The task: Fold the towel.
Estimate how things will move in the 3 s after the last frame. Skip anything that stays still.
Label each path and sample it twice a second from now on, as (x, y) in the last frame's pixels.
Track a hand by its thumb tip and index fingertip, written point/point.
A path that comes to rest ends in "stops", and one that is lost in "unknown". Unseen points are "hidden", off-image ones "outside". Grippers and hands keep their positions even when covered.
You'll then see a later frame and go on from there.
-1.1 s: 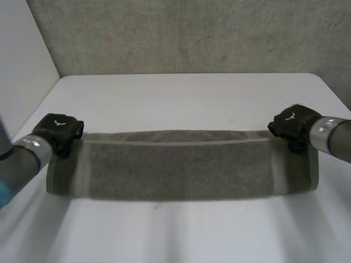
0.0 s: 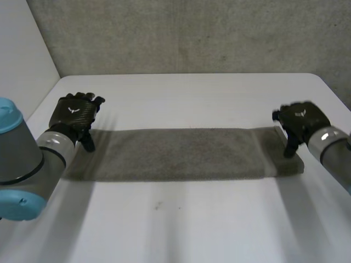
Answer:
gray towel: (183, 154) (219, 158) (234, 161) (215, 162) (204, 163) (207, 163) (177, 162)
left robot hand: (91, 150)/(103, 100) (94, 150)/(101, 98) (97, 151)/(100, 97) (100, 150)/(105, 96) (121, 155)/(129, 102) (160, 172)/(174, 119) (117, 155)/(121, 97)
right robot hand: (287, 156)/(275, 117) outside outside (211, 129)/(198, 108) (197, 161)/(185, 139) (263, 178)/(256, 159) (157, 196)/(138, 175)

